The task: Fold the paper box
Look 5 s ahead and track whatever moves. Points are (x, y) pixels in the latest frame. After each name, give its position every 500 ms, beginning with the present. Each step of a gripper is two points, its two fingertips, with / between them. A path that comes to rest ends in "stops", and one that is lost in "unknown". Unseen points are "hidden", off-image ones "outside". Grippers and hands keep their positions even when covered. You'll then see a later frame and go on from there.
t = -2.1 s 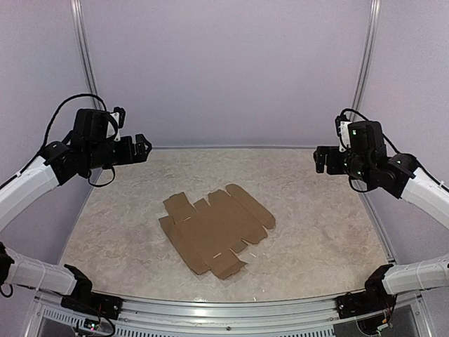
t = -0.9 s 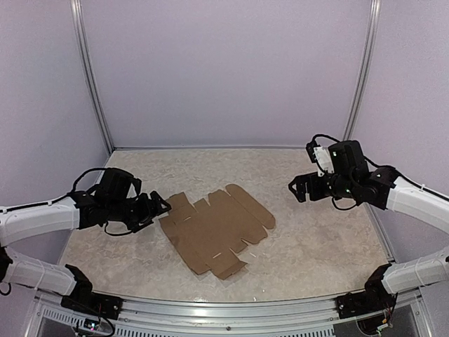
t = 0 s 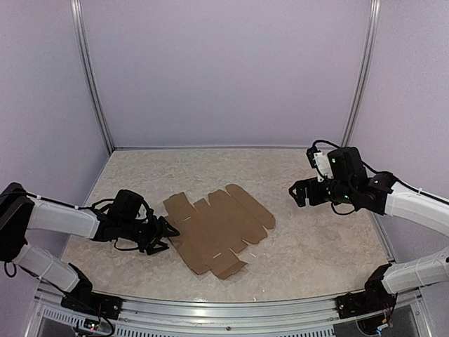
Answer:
brown cardboard box blank: (214, 228) (214, 228) (218, 225) (224, 216) (221, 202) (215, 195) (216, 208) (219, 225) (220, 230) stops
robot's left gripper: (167, 246)/(179, 233) (177, 244)/(182, 236) (181, 239)/(181, 239) (186, 206)/(186, 206) (181, 189)/(181, 189) (185, 173)/(185, 173) (206, 174)/(207, 175) (228, 183)/(229, 188) (224, 188)/(227, 199) (186, 178)/(198, 185) (166, 198)/(184, 201)
robot's right gripper: (290, 191)/(315, 185) (289, 190)/(315, 184) (289, 189)/(314, 183) (284, 185)/(309, 177) (276, 187)/(295, 171) (271, 174)/(290, 157) (287, 183)/(308, 167) (295, 192)/(317, 177) (291, 195)/(313, 181) (262, 180)/(284, 168) (237, 170)/(254, 163)

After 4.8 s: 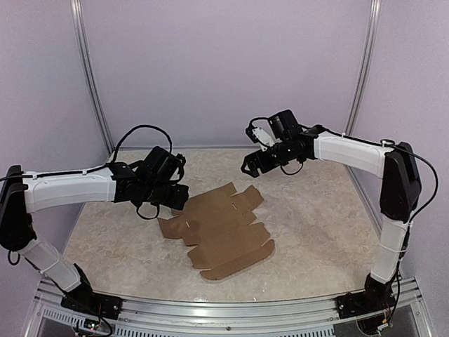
brown cardboard box blank: (220, 230) (220, 230) (220, 230) (220, 231) (234, 238) (241, 237) (238, 234) (235, 230) (234, 231) stops
robot's left gripper: (171, 193)/(187, 198) (158, 210)/(179, 209) (151, 217)/(176, 213) (148, 218)/(172, 211) (143, 214)/(166, 205) (156, 212)/(178, 204) (175, 207)/(193, 200) (184, 209)/(194, 205) (181, 205)/(192, 203) (184, 205)/(191, 204) (189, 204)/(190, 204)
robot's right gripper: (243, 169)/(262, 161) (230, 172)/(243, 168) (228, 185)/(236, 185) (229, 189)/(232, 189) (239, 192)/(239, 192) (259, 193)/(259, 193) (270, 197)/(270, 197) (273, 192)/(273, 192) (272, 193)/(272, 193) stops

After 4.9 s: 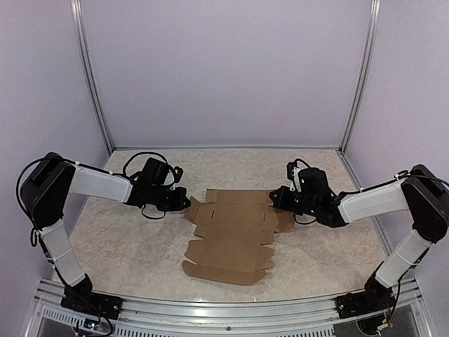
brown cardboard box blank: (233, 234) (233, 236) (232, 245) (228, 249) (228, 249) (228, 250) (228, 250) (228, 250) (228, 250) (229, 250) (229, 241)
robot's right gripper: (270, 195)/(270, 195) (271, 194)/(275, 195) (269, 187)/(283, 182) (262, 201)/(273, 197) (258, 208)/(266, 205) (257, 213)/(264, 211) (256, 211)/(260, 210) (256, 212)/(260, 211) (255, 213)/(258, 212) (256, 214)/(256, 214) (258, 207)/(258, 207)

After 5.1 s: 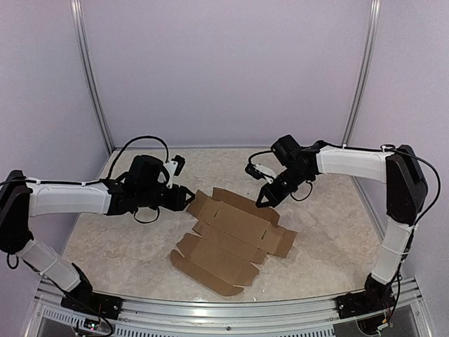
brown cardboard box blank: (229, 240) (230, 237) (228, 231) (229, 228) (227, 224) (224, 221) (225, 222) (227, 227) (224, 231) (225, 234) (228, 233)
robot's left gripper: (183, 193)/(194, 197) (184, 168)/(186, 168) (195, 169)/(196, 169) (204, 179)/(205, 179) (212, 182)/(213, 182) (218, 179)/(218, 179) (207, 184)/(207, 184) (192, 201)/(193, 201) (189, 210)/(189, 210) (193, 217)/(193, 217) (201, 218)/(201, 218)
robot's right gripper: (258, 206)/(258, 206) (254, 202)/(254, 202) (250, 197)/(250, 197) (250, 195)/(250, 195) (249, 194)/(249, 193) (248, 194)/(248, 194) (249, 196)/(249, 196) (250, 198)/(250, 198) (248, 201)/(248, 201) stops

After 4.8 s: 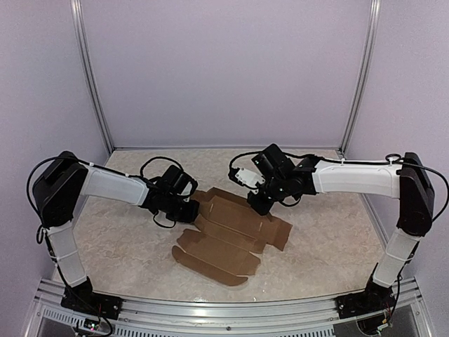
brown cardboard box blank: (227, 233) (228, 234) (229, 234) (229, 234) (231, 235) (233, 237) (234, 231) (235, 226) (236, 226) (237, 228) (237, 231)
robot's left gripper: (197, 218)/(197, 218) (207, 220)/(207, 220) (210, 226)/(210, 226) (209, 225)/(209, 225) (188, 194)/(188, 194) (178, 196)/(178, 196) (181, 196)/(181, 196) (185, 194)/(186, 194) (196, 202)/(196, 202) (198, 210)/(200, 210) (194, 210)/(199, 211)

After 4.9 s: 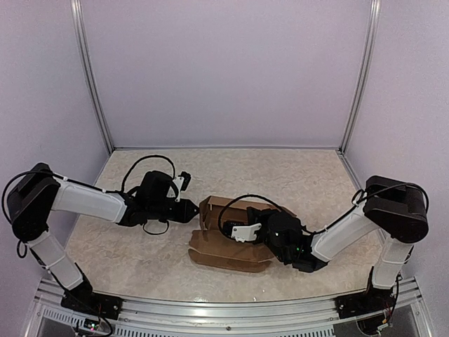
brown cardboard box blank: (237, 231) (238, 232) (237, 233) (237, 233) (234, 234) (233, 234) (233, 235) (235, 238) (238, 241) (241, 241) (246, 239)
robot's left gripper: (194, 210)/(199, 211) (198, 212)/(202, 214) (200, 215)/(206, 217) (202, 216)/(209, 219) (204, 215)/(212, 218) (205, 215)/(210, 217) (205, 213)/(206, 214) (214, 211)/(215, 211) (222, 212)/(223, 213) (227, 209)/(227, 209) (230, 211)/(231, 211)
robot's right gripper: (248, 210)/(248, 209) (249, 211)/(249, 211) (248, 213)/(248, 212) (247, 214)/(247, 213) (245, 215)/(245, 215) (242, 215)/(242, 215) (237, 218)/(238, 214) (236, 218)/(243, 200) (258, 196)/(259, 194) (253, 191)/(253, 191) (244, 190)/(244, 190)

